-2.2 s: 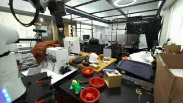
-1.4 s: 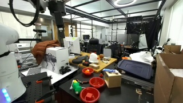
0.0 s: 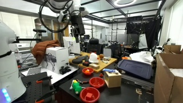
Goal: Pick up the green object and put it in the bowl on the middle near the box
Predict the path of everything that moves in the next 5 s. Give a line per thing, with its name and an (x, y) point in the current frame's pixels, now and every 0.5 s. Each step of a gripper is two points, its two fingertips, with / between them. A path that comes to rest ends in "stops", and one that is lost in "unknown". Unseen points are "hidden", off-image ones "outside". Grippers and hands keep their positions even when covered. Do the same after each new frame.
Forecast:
gripper: (83, 42)/(78, 43) (87, 48)/(81, 48) (86, 58)/(80, 57) (86, 63)/(81, 61) (84, 69)/(78, 67) (83, 74)/(75, 71) (85, 80)/(77, 77) (82, 83)/(74, 80) (78, 83)/(70, 79) (78, 82)/(71, 78) (83, 82)/(75, 80)

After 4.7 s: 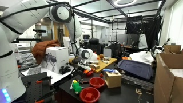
green plush toy: (77, 88) (77, 88) (77, 88) (77, 88) (77, 88) (76, 89) (75, 89) (75, 87) (80, 81) (85, 75) (93, 74)
gripper: (80, 82)/(72, 78) (83, 84)/(75, 81) (83, 86)/(75, 83) (83, 88)/(75, 86) (82, 91)/(74, 88) (81, 91)/(75, 89) (78, 91)/(76, 90) (77, 88)/(76, 88) (81, 84)/(80, 83) (87, 76)/(86, 76) (94, 74)/(93, 74)

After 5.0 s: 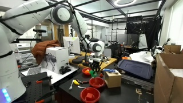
green plush toy: (93, 74) (99, 78) (100, 79) (98, 80) (96, 83) (95, 84) stops
gripper: (94, 74)/(93, 74) (99, 77)/(98, 77) (101, 79)/(100, 78) (98, 79)/(97, 79) (98, 80)/(93, 79) (98, 79)/(91, 77) (98, 79)/(91, 77) (96, 78)/(89, 76) (94, 79)/(87, 77) (96, 77)/(88, 76) (97, 72)/(89, 70)

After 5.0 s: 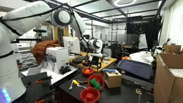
green plush toy: (95, 84) (95, 84) (96, 84) (96, 84) (96, 84) (94, 84) (94, 84) (94, 84) (96, 81) (99, 79) (101, 77)
gripper: (97, 72)/(89, 70) (98, 76)/(90, 74) (97, 82)/(89, 80) (98, 83)/(90, 81) (97, 83)/(89, 81) (96, 83)/(89, 81) (93, 83)/(89, 81) (92, 81)/(91, 81) (95, 78)/(95, 78) (98, 75)/(98, 75) (101, 74)/(100, 74)

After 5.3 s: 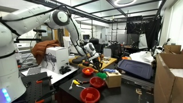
green plush toy: (102, 76) (96, 75) (91, 75) (90, 74) (92, 75) (94, 76) (96, 78) (96, 79) stops
gripper: (101, 72)/(100, 73) (95, 72)/(94, 72) (90, 71)/(89, 71) (89, 71)/(88, 71) (93, 71)/(92, 71) (94, 72)/(93, 73) (96, 74)/(95, 74) (96, 75)/(95, 75) (98, 75)/(94, 75) (101, 73)/(94, 74) (100, 68)/(93, 68)

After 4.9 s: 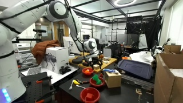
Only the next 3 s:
gripper: (101, 69)/(94, 70) (98, 64)/(91, 64) (95, 59)/(88, 58) (95, 55)/(89, 53) (94, 52)/(88, 51) (92, 51)/(86, 50) (92, 48)/(86, 47)

